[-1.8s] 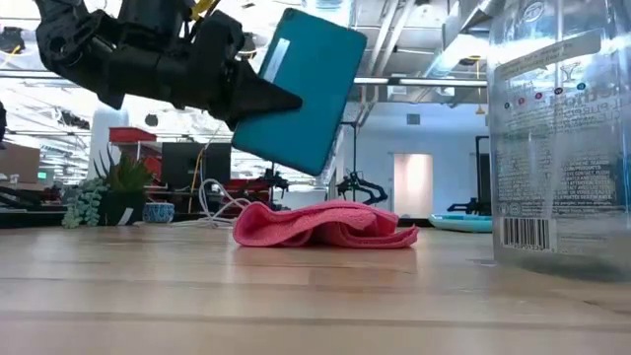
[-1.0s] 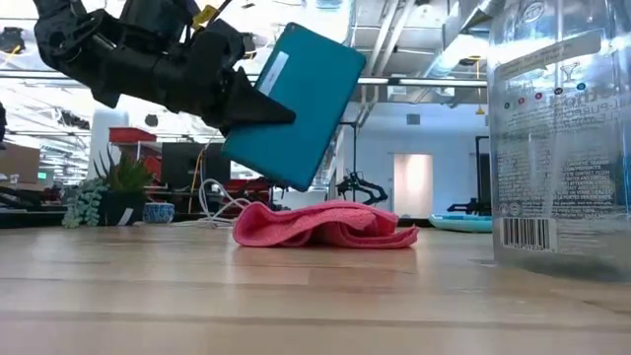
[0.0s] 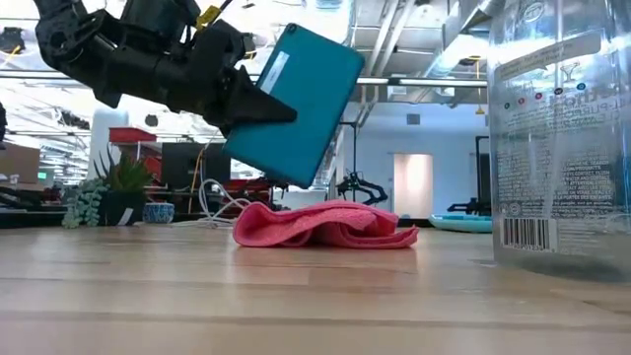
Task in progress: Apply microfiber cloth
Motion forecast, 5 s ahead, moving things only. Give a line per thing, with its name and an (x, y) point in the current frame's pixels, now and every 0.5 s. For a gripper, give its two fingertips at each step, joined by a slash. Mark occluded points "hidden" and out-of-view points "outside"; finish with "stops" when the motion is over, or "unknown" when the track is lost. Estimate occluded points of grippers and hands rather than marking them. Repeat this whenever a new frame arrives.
teal tablet: (295, 106) (307, 91) (310, 97) (307, 104) (307, 103) (308, 103) (308, 103) (307, 108) stops
clear spray bottle: (580, 108) (580, 108) (567, 108) (548, 108) (502, 112) (479, 115) (478, 115) (522, 106) (595, 91) (595, 110) (586, 110)
left gripper: (297, 115)/(294, 110) (309, 101)/(306, 96) (313, 105)/(309, 101) (311, 112)/(307, 108) (310, 113)/(306, 109) (310, 114)/(306, 110) (310, 114)/(306, 110) (308, 119)/(304, 115) (305, 126)/(302, 121) stops

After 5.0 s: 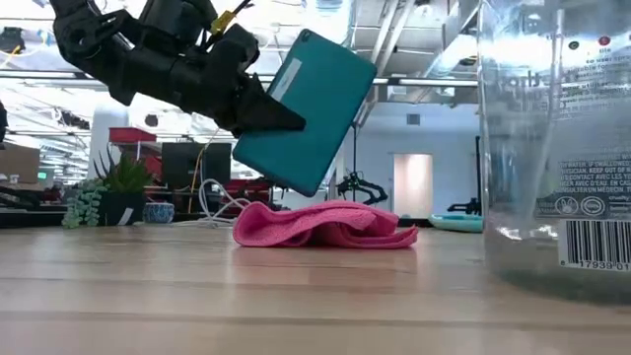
teal tablet: (306, 112) (307, 110) (307, 108) (333, 103) (353, 106) (355, 108) (353, 111) (351, 118) stops
clear spray bottle: (586, 110) (586, 110) (582, 108) (590, 107) (594, 106) (594, 108) (595, 108) (595, 108) (595, 108) (595, 108) (608, 108)
left gripper: (305, 124)/(302, 119) (306, 122)/(303, 117) (306, 121)/(303, 116) (335, 115)/(330, 111) (355, 118)/(350, 115) (358, 119)/(353, 116) (357, 120)/(352, 117) (356, 126)/(351, 123) (355, 128)/(350, 125) (357, 123)/(352, 120) (355, 130)/(350, 127)

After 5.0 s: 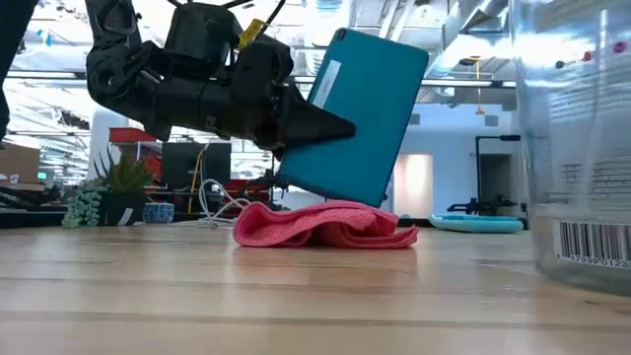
clear spray bottle: (608, 108) (612, 112) (609, 113) (601, 112) (593, 111) (587, 110) (620, 73) hidden hidden hidden hidden

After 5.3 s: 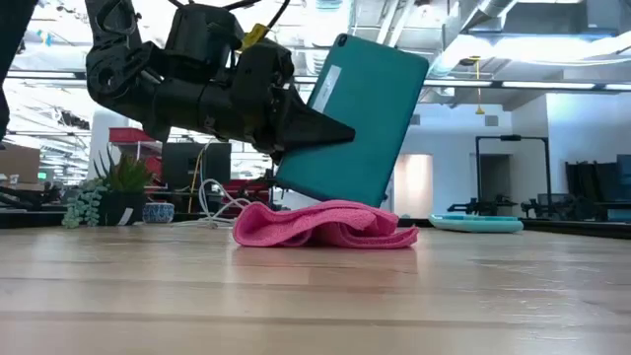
clear spray bottle: hidden hidden hidden (629, 84) (628, 94) (626, 110) stops

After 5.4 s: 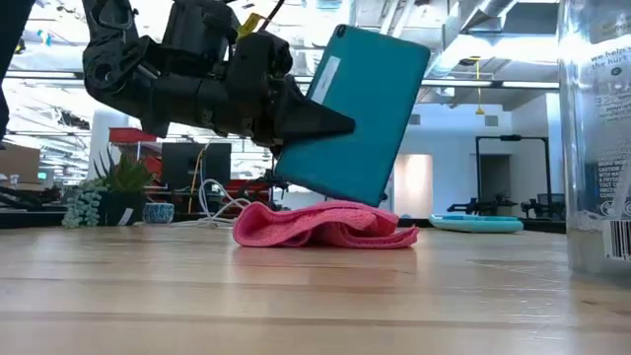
teal tablet: (353, 116) (346, 121) (340, 125) (333, 129) (332, 128) (333, 129) (333, 130) (333, 128) (333, 127) (333, 127) (334, 118)
clear spray bottle: (623, 113) (611, 105) (599, 97) (587, 89) (611, 113) (612, 113) (614, 113) (614, 113) (603, 113) (590, 111) (590, 111)
left gripper: (355, 125)/(350, 122) (349, 132)/(345, 129) (344, 138)/(339, 135) (338, 145)/(334, 141) (336, 143)/(332, 139) (337, 145)/(333, 141) (337, 146)/(333, 142) (338, 144)/(334, 140) (338, 143)/(334, 139) (338, 142)/(334, 138) (339, 131)/(335, 127)

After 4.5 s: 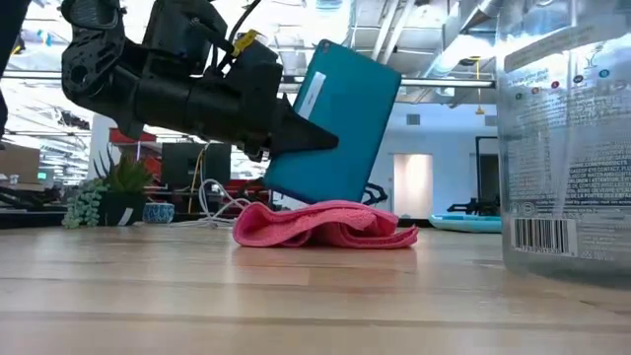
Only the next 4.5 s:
teal tablet: (333, 127) (334, 118) (335, 108) (336, 98) (341, 83) (342, 74) (341, 77) (340, 86) (339, 92) (338, 97)
left gripper: (338, 142)/(334, 138) (339, 131)/(335, 127) (340, 119)/(336, 116) (342, 107)/(338, 104) (349, 90)/(345, 88) (351, 82)/(347, 80) (351, 85)/(346, 83) (351, 93)/(346, 90) (350, 98)/(345, 95) (349, 103)/(344, 100)

